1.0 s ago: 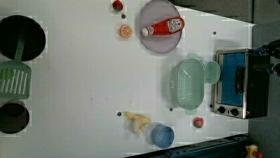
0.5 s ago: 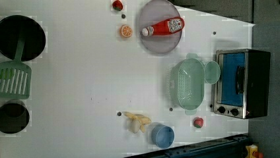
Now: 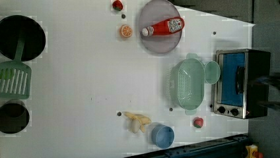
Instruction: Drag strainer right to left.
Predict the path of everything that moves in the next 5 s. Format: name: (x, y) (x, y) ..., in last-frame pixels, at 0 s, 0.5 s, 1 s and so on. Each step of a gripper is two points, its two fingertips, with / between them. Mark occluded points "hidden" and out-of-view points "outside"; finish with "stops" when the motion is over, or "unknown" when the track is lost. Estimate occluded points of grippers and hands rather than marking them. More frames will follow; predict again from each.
green oval strainer: (189, 84) (189, 84) (189, 84) (187, 84) (181, 85) (173, 84) (160, 84) (148, 85) (135, 85) (123, 84) (111, 84)
black robot gripper: (248, 83)/(257, 103) (189, 87)/(198, 105) (187, 74)/(191, 93) (178, 78)/(178, 98) (172, 78)/(171, 98) (162, 78)/(162, 99) (148, 77)/(148, 100) (133, 76)/(133, 100) (119, 75)/(119, 100) (106, 74)/(106, 99) (95, 75)/(97, 100)

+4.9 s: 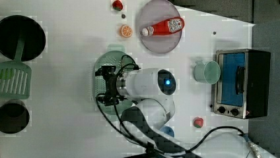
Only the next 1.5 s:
green oval strainer: (114, 83) (104, 86) (99, 87) (99, 87)
black robot gripper: (95, 73)/(97, 99) (94, 82)/(98, 106) (127, 70)/(137, 92) (221, 59)/(228, 81)

